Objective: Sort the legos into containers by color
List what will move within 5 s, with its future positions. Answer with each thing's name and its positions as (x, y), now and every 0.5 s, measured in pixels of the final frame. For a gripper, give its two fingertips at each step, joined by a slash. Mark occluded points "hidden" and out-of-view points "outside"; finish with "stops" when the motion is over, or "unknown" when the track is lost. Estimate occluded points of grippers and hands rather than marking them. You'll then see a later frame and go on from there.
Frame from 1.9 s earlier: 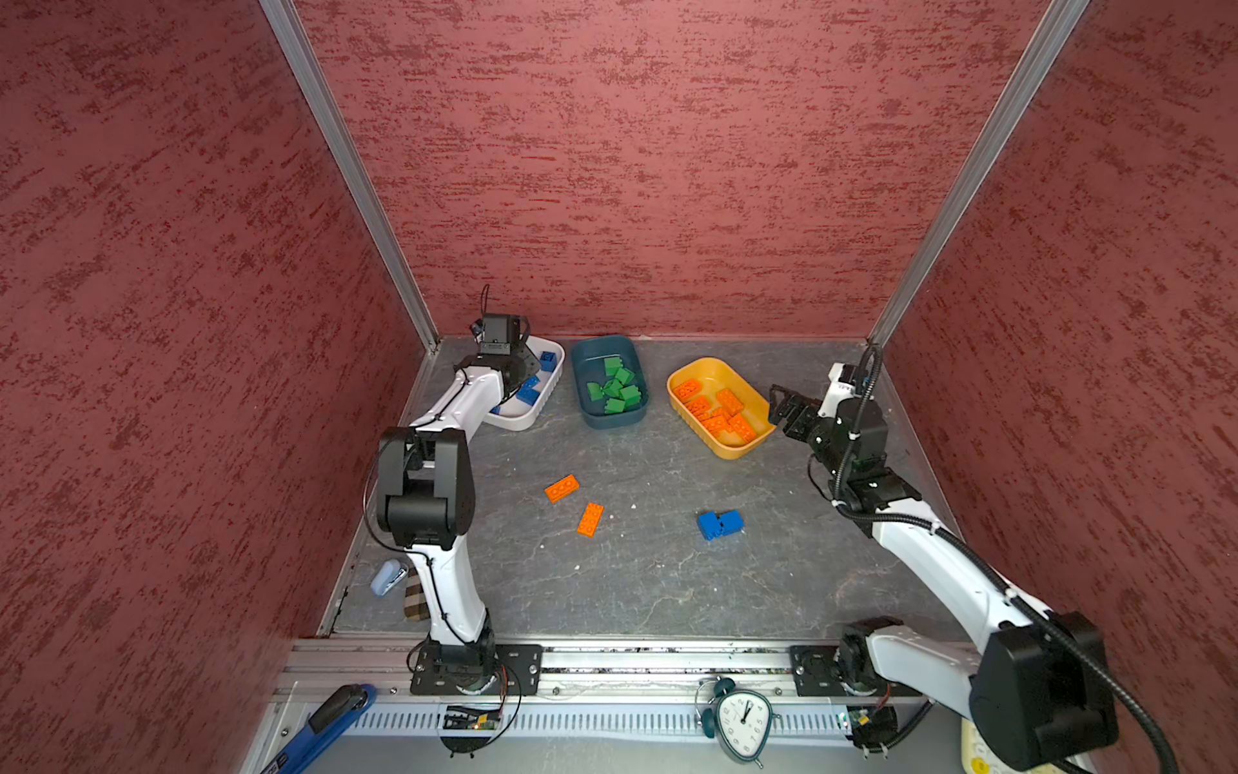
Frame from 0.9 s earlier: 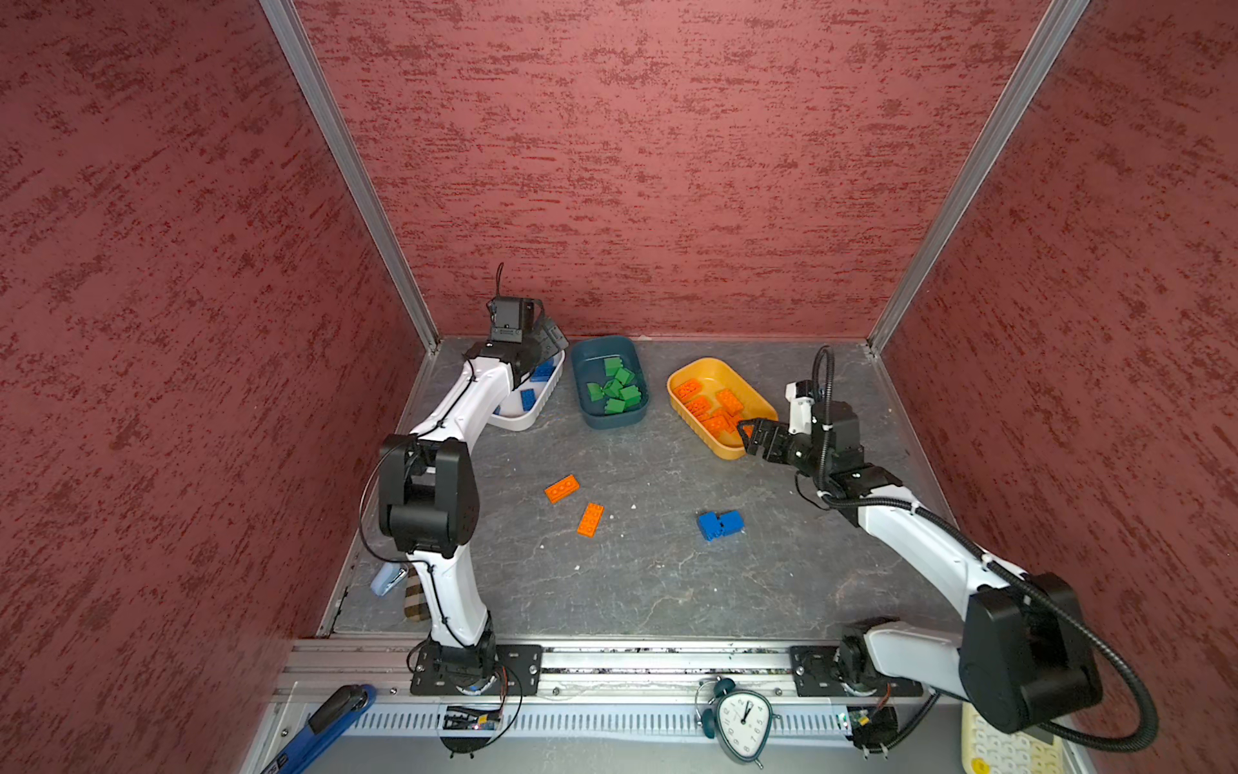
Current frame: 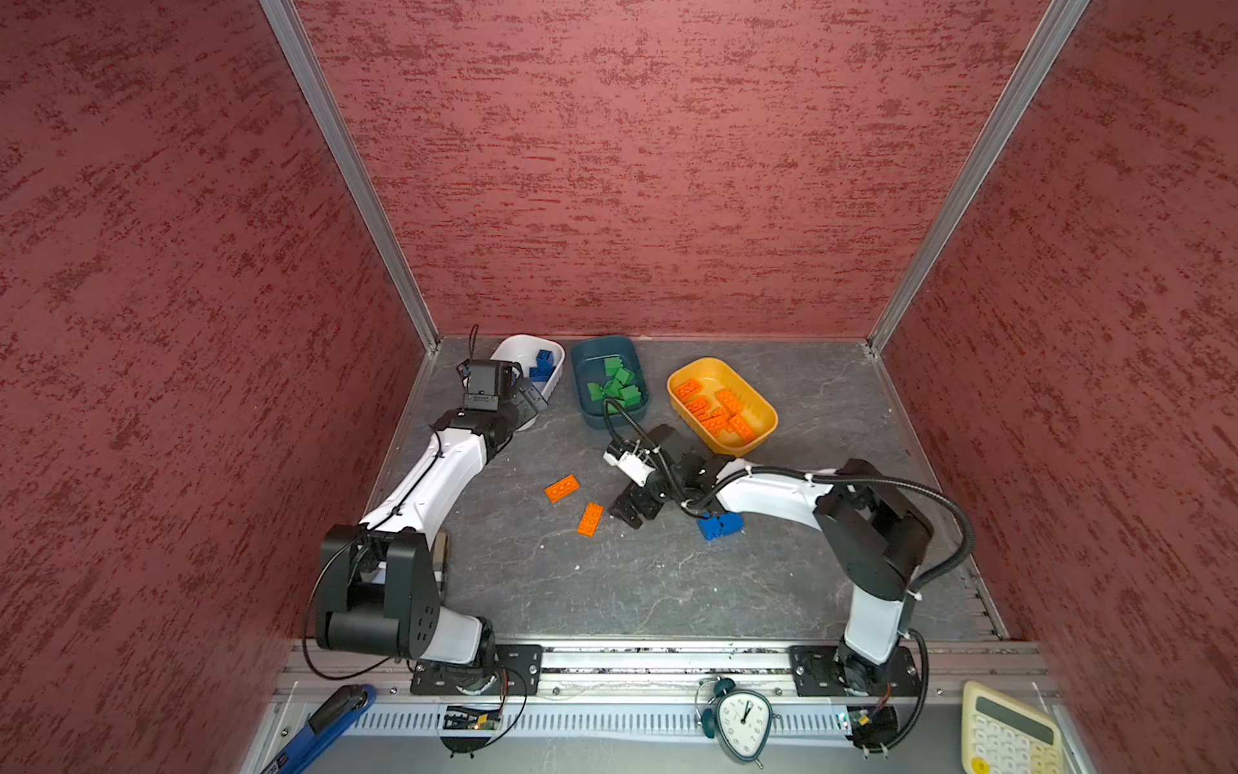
orange lego brick: (590, 519) (592, 519) (595, 519) (636, 482) (692, 418) (710, 402) stops
robot's left gripper: (495, 421)/(534, 396) (489, 429)/(527, 401) (488, 429)/(526, 402) (504, 430)/(545, 406) (544, 419)/(588, 407) (581, 423)/(626, 428) (641, 447)/(677, 472) (679, 473)/(706, 510) (695, 500)/(716, 541) (707, 509)/(719, 534) (705, 515)/(714, 532)
robot's right gripper: (612, 510)/(636, 476) (587, 538)/(602, 497) (588, 530)/(599, 501) (617, 503)/(631, 476) (699, 415)/(725, 404) (698, 375)/(725, 369) (697, 373)/(736, 367) (722, 390)/(766, 390) (771, 405)/(816, 421) stops

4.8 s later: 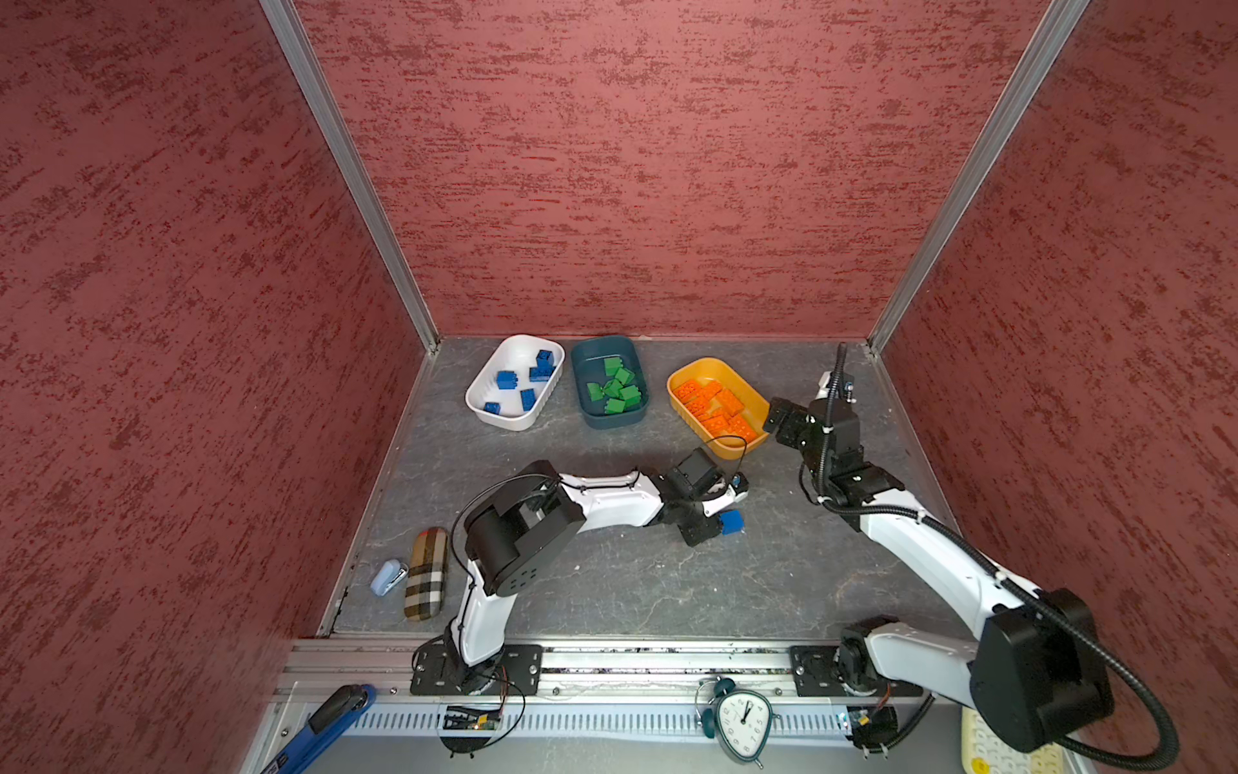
robot's left gripper: (707, 516)/(715, 533) (684, 489)/(695, 504) (591, 399)/(609, 401) (520, 376)/(537, 369) (507, 370)/(544, 354) (586, 394)/(630, 396) (690, 458)/(719, 493) (720, 489)/(737, 526) (728, 509)/(735, 527) (694, 476)/(703, 485) (627, 417)/(639, 420)
robot's right gripper: (775, 400)/(820, 416) (769, 399)/(813, 414) (748, 408)/(790, 418) (746, 415)/(789, 423) (750, 415)/(793, 423) (760, 428)/(803, 443) (774, 424)/(815, 443) (791, 430)/(833, 453) (790, 431)/(833, 454) (766, 431)/(808, 445) (703, 427)/(746, 426)

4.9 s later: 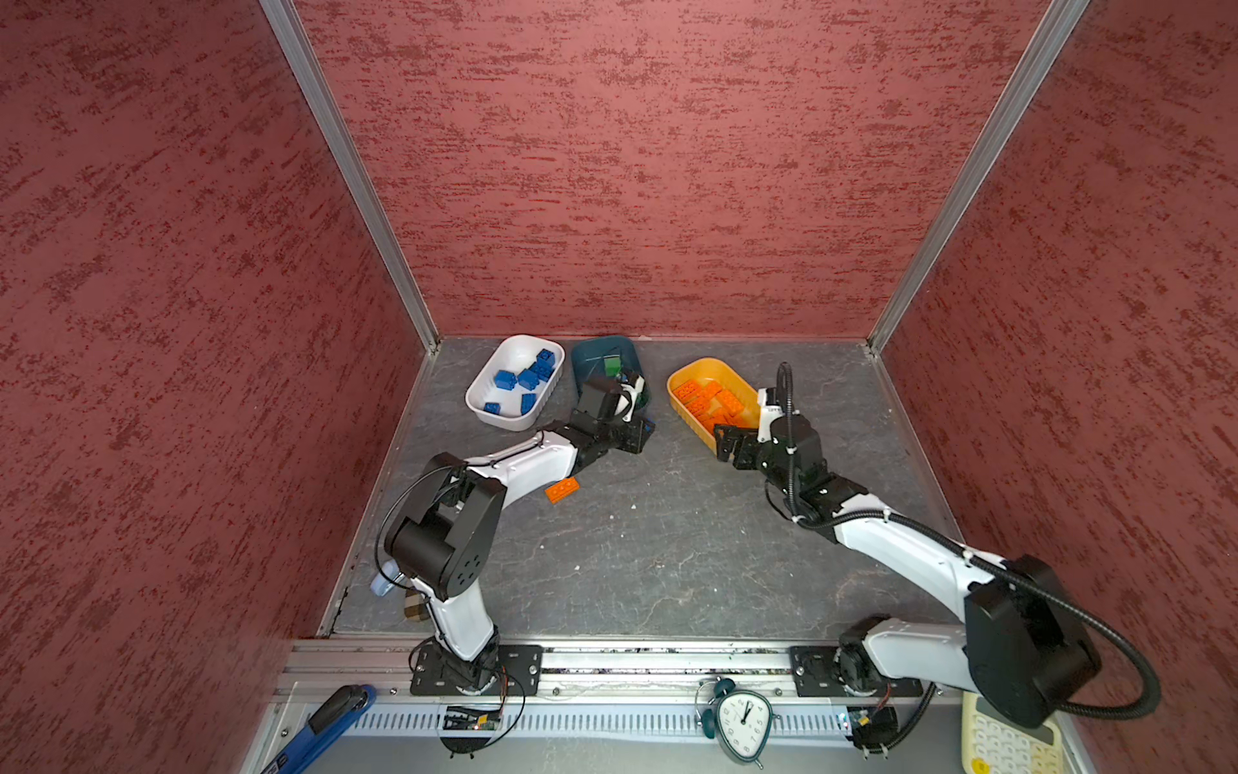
orange lego brick: (561, 490) (561, 490) (561, 490) (561, 490) (561, 490) (561, 490) hidden hidden (567, 488) (617, 458) (702, 407)
robot's left gripper: (641, 423)/(652, 427) (566, 391)/(578, 390) (499, 387)/(512, 381) (487, 389)/(514, 376) (485, 381)/(524, 360) (455, 433)/(492, 402) (433, 464)/(467, 427) (440, 467)/(474, 431) (460, 459)/(496, 427) (500, 448)/(541, 426) (515, 433)/(558, 417)
robot's right gripper: (715, 427)/(758, 429) (662, 428)/(704, 418) (650, 430)/(693, 417) (641, 444)/(682, 424) (603, 474)/(638, 445) (560, 500)/(590, 468) (541, 503)/(569, 472) (557, 501)/(585, 473) (561, 496)/(583, 476) (611, 481)/(633, 464) (709, 397)/(736, 392)

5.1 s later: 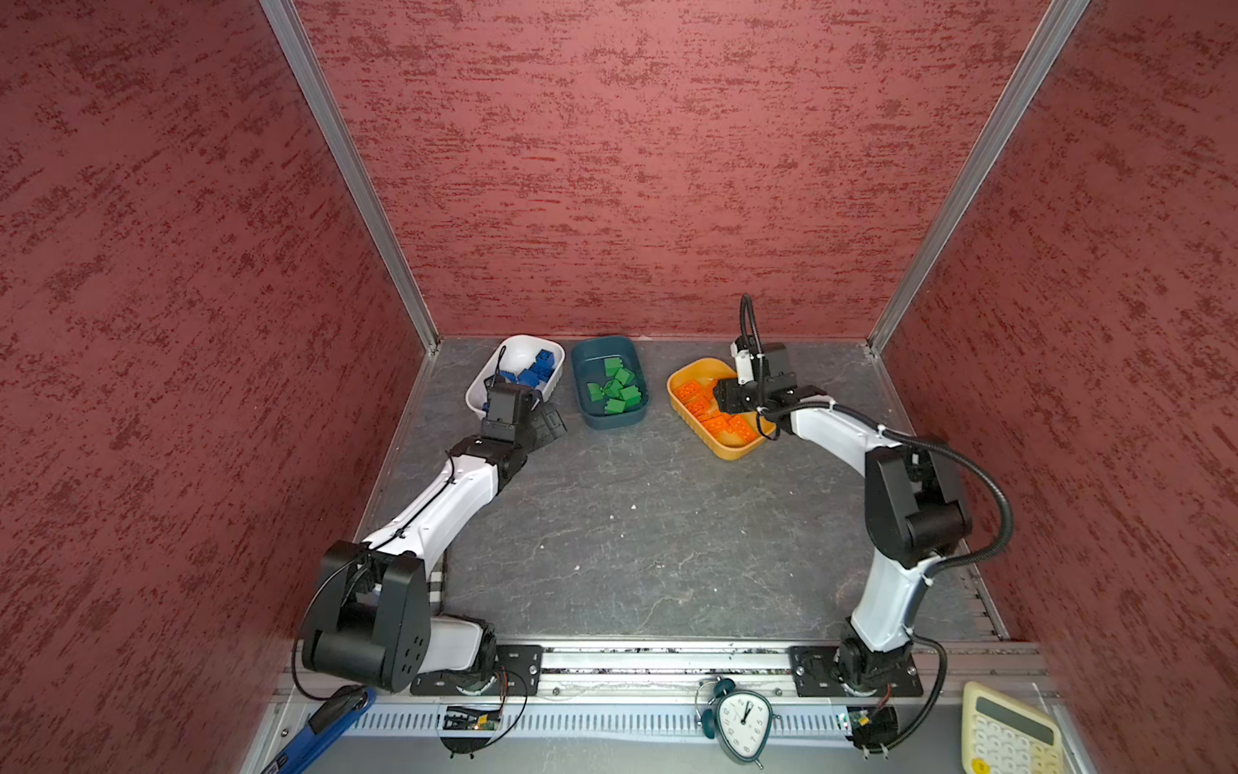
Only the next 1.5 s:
robot's left gripper: (511, 433)/(554, 416) (486, 445)/(527, 423) (455, 459)/(498, 436) (459, 453)/(503, 439)
robot's right gripper: (715, 391)/(741, 387) (696, 379)/(729, 374) (729, 381)/(772, 373) (818, 433)/(866, 443)

